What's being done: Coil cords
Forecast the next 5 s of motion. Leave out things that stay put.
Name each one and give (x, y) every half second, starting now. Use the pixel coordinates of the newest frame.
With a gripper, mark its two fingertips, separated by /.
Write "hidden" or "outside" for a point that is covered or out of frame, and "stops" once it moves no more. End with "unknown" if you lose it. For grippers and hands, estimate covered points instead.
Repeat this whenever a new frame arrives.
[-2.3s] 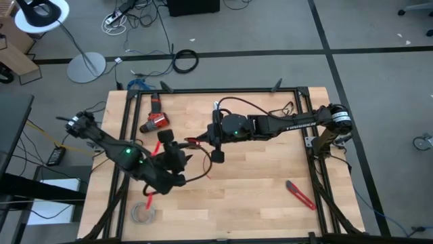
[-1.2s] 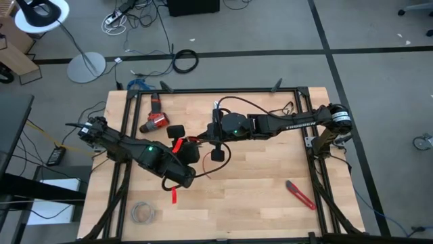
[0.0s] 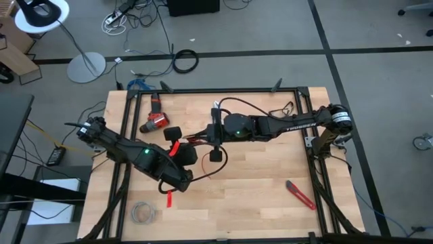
black spool of red wire: (194, 142) (189, 148) (186, 157) (193, 177) (196, 184) (195, 170) (193, 157) (193, 151) (194, 154) (193, 156) (192, 157)
robot's left gripper: (193, 144)/(193, 144) (189, 153)/(189, 153) (183, 163)/(183, 163) (180, 178)/(180, 178) (200, 199)/(200, 199) (186, 185)/(186, 185) (183, 160)/(183, 160) (186, 155)/(186, 155) (187, 158)/(187, 158) (188, 163)/(188, 163) (186, 166)/(186, 166)
robot's right gripper: (195, 138)/(195, 137) (190, 145)/(190, 139) (189, 154)/(188, 147) (194, 164)/(193, 157) (197, 171)/(196, 164) (210, 170)/(210, 164) (206, 176)/(205, 170) (198, 162)/(198, 156) (197, 151)/(197, 145) (198, 149)/(199, 144) (198, 154)/(197, 149)

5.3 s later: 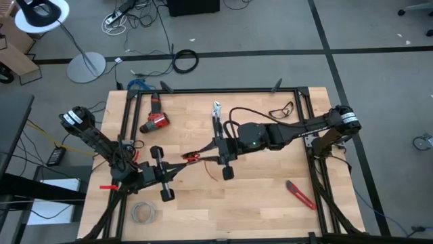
black spool of red wire: (191, 158) (191, 159) (192, 159) (192, 160) (194, 160) (197, 158) (198, 153) (200, 148) stops
robot's left gripper: (185, 166)/(185, 166) (185, 167)/(185, 167) (185, 169)/(185, 169) (186, 168)/(186, 168) (185, 164)/(185, 166) (172, 153)/(178, 162) (180, 163)/(183, 172) (204, 167)/(205, 175) (197, 150)/(199, 158) (199, 149)/(200, 156) (199, 150)/(200, 153)
robot's right gripper: (198, 158)/(197, 153) (198, 156)/(197, 151) (199, 156)/(198, 151) (198, 155)/(198, 154) (199, 155)/(199, 155) (205, 147)/(205, 147) (205, 144)/(205, 144) stops

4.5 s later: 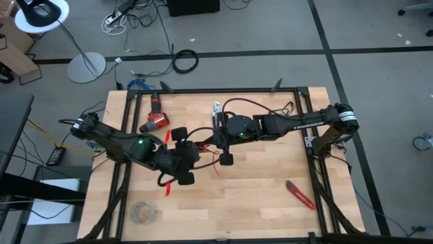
black spool of red wire: (200, 147) (200, 148) (203, 151) (207, 155) (210, 158) (215, 156) (215, 149) (217, 140) (212, 135) (200, 139) (193, 145)
robot's left gripper: (199, 149)/(200, 156) (199, 150)/(200, 153) (199, 154)/(199, 154) (200, 160)/(200, 160) (208, 160)/(208, 160) (212, 159)/(212, 159) (212, 152)/(212, 152) (213, 143)/(213, 143) (207, 140)/(207, 140) (193, 146)/(193, 146) (186, 151)/(186, 151)
robot's right gripper: (205, 142)/(205, 142) (205, 142)/(205, 142) (203, 146)/(203, 145) (203, 149)/(203, 146) (214, 148)/(215, 145) (224, 147)/(225, 145) (226, 151)/(227, 148) (229, 143)/(230, 140) (238, 142)/(239, 139) (217, 152)/(218, 148) (208, 144)/(209, 140)

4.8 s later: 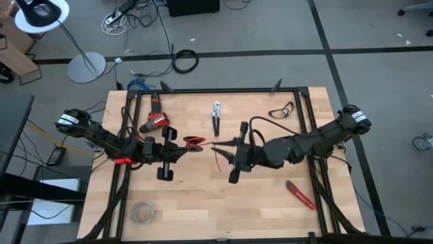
black spool of red wire: (194, 144) (192, 146) (189, 141) (180, 145) (176, 145) (181, 140) (188, 139) stops
robot's left gripper: (186, 150)/(186, 150) (185, 152)/(185, 152) (181, 149)/(181, 149) (170, 151)/(170, 151) (168, 153)/(168, 153) (171, 147)/(171, 147) (180, 146)/(180, 146) (181, 144)/(181, 144) (182, 144)/(182, 144) (184, 145)/(184, 145) (187, 146)/(187, 146)
robot's right gripper: (211, 147)/(212, 143) (205, 146)/(205, 142) (205, 146)/(205, 142) (204, 148)/(204, 144) (202, 138)/(202, 134) (201, 134)/(201, 130) (202, 137)/(201, 133) stops

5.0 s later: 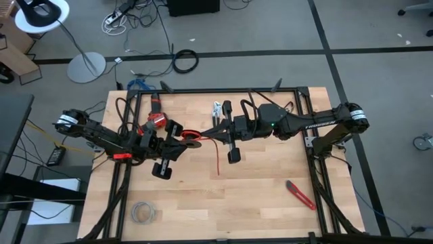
black spool of red wire: (191, 139) (191, 140) (191, 141) (191, 141) (191, 143) (191, 142) (191, 142) (191, 142) (194, 141) (205, 144) (214, 148)
robot's left gripper: (187, 146)/(187, 146) (187, 147)/(187, 149) (187, 146)/(187, 147) (187, 147)/(187, 147) (188, 149)/(188, 149) (188, 151)/(188, 151) (189, 151)/(189, 151) (189, 151)/(189, 151) (188, 147)/(188, 151) (194, 141)/(194, 154) (206, 145)/(208, 157)
robot's right gripper: (201, 135)/(201, 135) (201, 136)/(201, 136) (201, 136)/(201, 136) (201, 138)/(201, 138) (202, 141)/(201, 136) (201, 138)/(201, 136) (199, 138)/(199, 135) (198, 135)/(198, 135) (201, 135)/(201, 135) (212, 141)/(212, 141) (219, 141)/(219, 141)

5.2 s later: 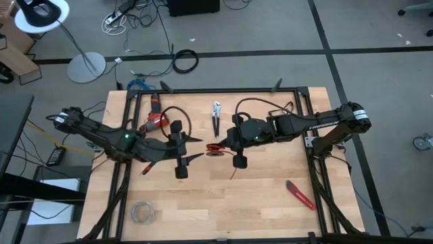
black spool of red wire: (215, 150) (216, 147) (215, 146) (215, 146) (214, 146) (212, 145) (213, 145) (217, 146) (217, 143) stops
robot's left gripper: (203, 141)/(204, 154) (209, 147)/(209, 156) (213, 145)/(213, 153) (215, 145)/(214, 154) (215, 146)/(215, 150) (214, 147)/(214, 147) (212, 150)/(212, 150) (216, 152)/(216, 152) (219, 147)/(219, 147) (215, 145)/(215, 145) (215, 150)/(215, 150)
robot's right gripper: (219, 144)/(219, 144) (220, 141)/(220, 141) (220, 141)/(220, 141) (220, 141)/(220, 141) (219, 141)/(219, 141) (217, 141)/(217, 140) (212, 142)/(212, 138) (219, 139)/(219, 133) (233, 133)/(234, 127) (234, 140)/(236, 135) (231, 140)/(233, 135)

